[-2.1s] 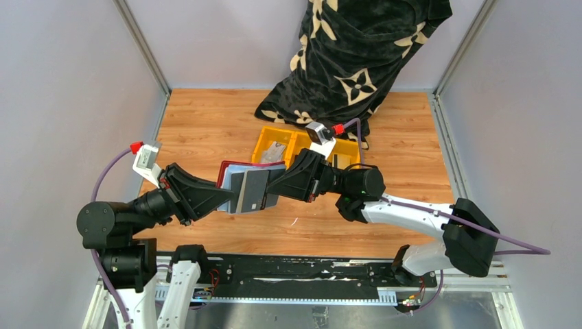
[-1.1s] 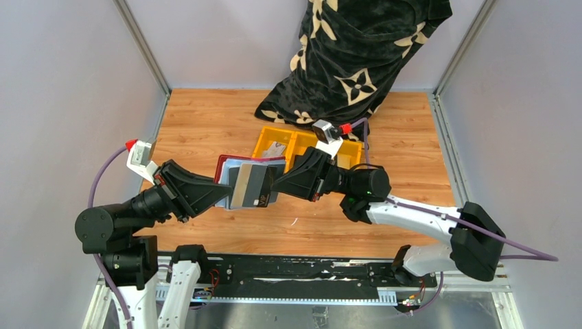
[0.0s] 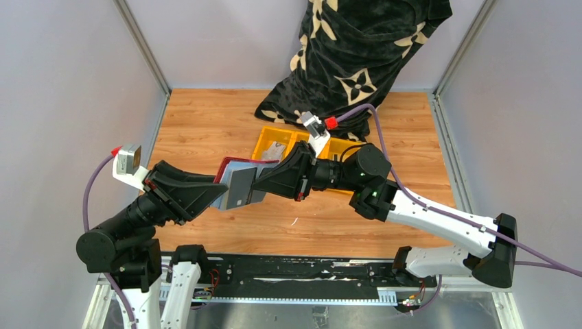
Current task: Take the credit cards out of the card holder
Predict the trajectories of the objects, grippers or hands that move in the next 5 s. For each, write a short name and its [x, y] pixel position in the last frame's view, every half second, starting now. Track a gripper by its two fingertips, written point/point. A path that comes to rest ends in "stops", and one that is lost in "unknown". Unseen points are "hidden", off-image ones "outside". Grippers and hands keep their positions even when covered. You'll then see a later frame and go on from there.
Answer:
red card holder: [245, 184] [246, 180] [241, 180] [243, 185] [235, 187] [230, 182] [225, 177] [224, 174] [227, 176] stops
black credit card: [242, 187] [239, 184] [235, 184] [242, 191] [238, 193] [233, 188] [245, 181] [284, 155] [310, 144] [307, 160] [304, 164]
robot's left gripper: [226, 177]/[226, 182] [226, 174]/[227, 181] [226, 177]/[227, 179] [227, 180]/[228, 182] [225, 176]/[225, 178] [221, 171]/[222, 172] [213, 165]/[215, 166] [211, 163]/[213, 163] [214, 167]/[216, 168] stops
robot's right gripper: [252, 184]/[252, 184] [251, 182]/[251, 182] [246, 183]/[246, 183] [255, 187]/[255, 187] [251, 191]/[249, 185] [240, 189]/[239, 186] [249, 184]/[249, 184] [301, 143]/[301, 143] [312, 150]/[312, 150] [302, 157]/[302, 157] [297, 150]/[310, 149]

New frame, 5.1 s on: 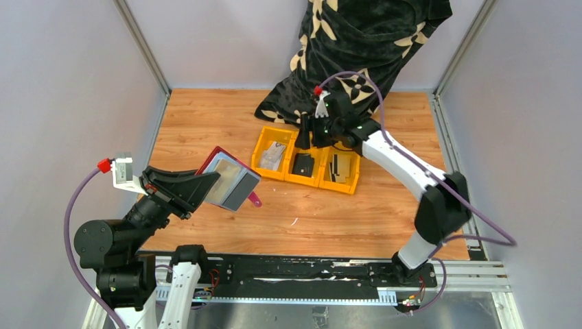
red card holder: [228, 179] [235, 186] [239, 202] [240, 197] [241, 193] [242, 201] [247, 202] [253, 183] [247, 178] [243, 180] [244, 190]
dark grey credit card: [241, 191] [245, 200] [249, 215] [249, 214] [245, 213] [241, 220] [243, 219] [246, 201] [237, 194] [229, 194] [230, 200]
robot's left gripper: [216, 168]/[217, 170] [223, 175]/[224, 177] [231, 192]/[231, 195] [227, 188]/[232, 198] [228, 189]/[229, 191] [234, 203]/[234, 204] [236, 202]/[238, 209] [234, 190]/[238, 200] [231, 188]/[232, 195] [227, 186]/[228, 188] [231, 195]/[232, 198]
robot's right gripper: [295, 144]/[310, 142] [266, 165]/[264, 142] [242, 211]/[235, 192] [242, 194]/[241, 193] [243, 184]/[243, 184] [245, 196]/[239, 174] [241, 208]/[241, 206] [257, 183]/[256, 181] [250, 177]/[249, 175] [252, 191]/[251, 176] [250, 190]/[250, 187]

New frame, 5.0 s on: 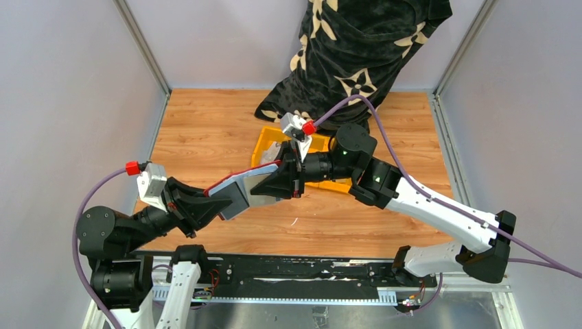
red card holder: [244, 190] [252, 185] [259, 177] [252, 178] [250, 174] [240, 172] [239, 173] [245, 181] [252, 194] [251, 197] [248, 198]
dark grey credit card: [230, 200] [234, 191] [237, 179] [232, 180] [230, 176] [225, 176] [226, 177] [232, 184] [239, 197] stops
robot's left gripper: [230, 195]/[231, 198] [227, 185]/[234, 196] [230, 185]/[232, 194] [229, 180]/[230, 184] [226, 178]/[227, 179] [221, 178]/[222, 179] [223, 180]/[224, 181] [228, 188]/[229, 189] [233, 199]/[234, 201] [232, 196]/[234, 202] [233, 192]/[234, 197]
robot's right gripper: [250, 190]/[250, 187] [260, 189]/[260, 187] [262, 179]/[261, 177] [256, 180]/[256, 178] [260, 185]/[257, 169] [277, 163]/[278, 150] [244, 191]/[245, 181] [259, 182]/[260, 161] [258, 192]/[259, 163] [258, 197]/[258, 196] [258, 200]/[258, 199]

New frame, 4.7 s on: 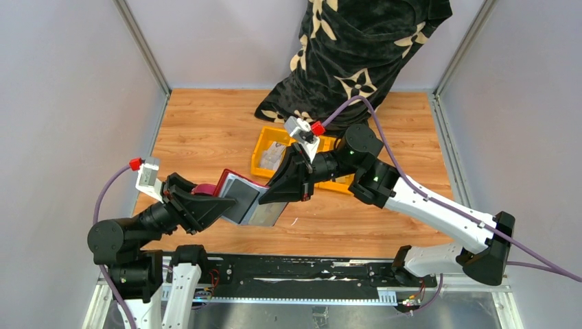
red card holder: [249, 198] [247, 198] [246, 197] [238, 187] [229, 180] [229, 179] [229, 179] [226, 179] stops
dark grey credit card: [238, 201] [236, 201] [234, 202] [230, 192] [225, 184] stops
robot's left gripper: [233, 191]/[235, 197] [233, 191]/[234, 198] [233, 193]/[234, 195] [230, 186]/[230, 187] [223, 176]/[224, 177] stops
robot's right gripper: [258, 200]/[258, 199] [255, 198]/[254, 197] [253, 197]/[252, 196] [271, 172]/[272, 155] [248, 189]/[249, 180] [244, 192]/[243, 185] [236, 194]/[234, 188] [228, 192]/[227, 191] [228, 192]/[228, 192] [232, 193]/[232, 193] [233, 188]/[233, 188]

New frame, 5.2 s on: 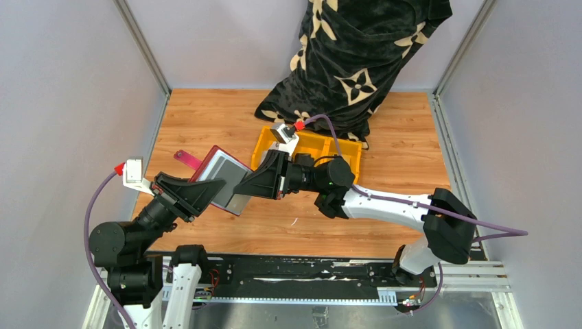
red card holder: [222, 180] [221, 179] [220, 178] [219, 176] [217, 175] [223, 177] [229, 179] [233, 180] [236, 181] [239, 184] [238, 186]
dark grey credit card: [227, 184] [229, 185] [232, 186] [246, 185] [284, 152] [292, 155] [301, 159] [306, 162] [304, 164] hidden hidden
robot's left gripper: [222, 176]/[223, 177] [220, 177]/[221, 178] [219, 176]/[220, 176] [215, 173]/[216, 173] [215, 172]/[216, 172] [232, 171]/[232, 172] [233, 175]/[234, 175] [234, 177]/[235, 177] [235, 179]/[236, 179] [238, 180]/[239, 181] [239, 182]/[239, 183]
robot's right gripper: [234, 188]/[234, 188] [239, 192]/[239, 192] [237, 194]/[233, 191] [245, 197]/[245, 197] [288, 152]/[288, 152] [300, 164]/[300, 164] [302, 161]/[302, 161] [302, 160]/[304, 160] [294, 141]/[308, 139] [260, 184]/[260, 168] [254, 198]/[250, 186]

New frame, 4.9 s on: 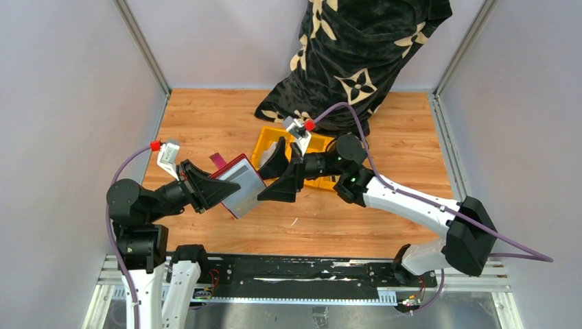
red card holder: [239, 186] [236, 184] [244, 188] [253, 192] [263, 199] [268, 208] [267, 224] [268, 238] [268, 218] [269, 211] [269, 207]
robot's left gripper: [239, 182]/[239, 183] [233, 177]/[234, 178] [238, 178]/[239, 180] [238, 178]/[239, 180] [255, 204]/[255, 206] [259, 205]/[259, 206] [261, 216]/[261, 218] [256, 239]/[255, 241] [263, 205]/[263, 206] [259, 192]/[258, 206] [259, 206]/[256, 220]
robot's right gripper: [257, 196]/[252, 179] [253, 201]/[251, 190] [247, 193]/[248, 190] [244, 175]/[244, 179] [273, 172]/[280, 175] [301, 164]/[312, 169] [303, 165]/[315, 169] [304, 163]/[316, 168] [308, 160]/[320, 164] [312, 159]/[325, 163] [315, 161]/[328, 165]

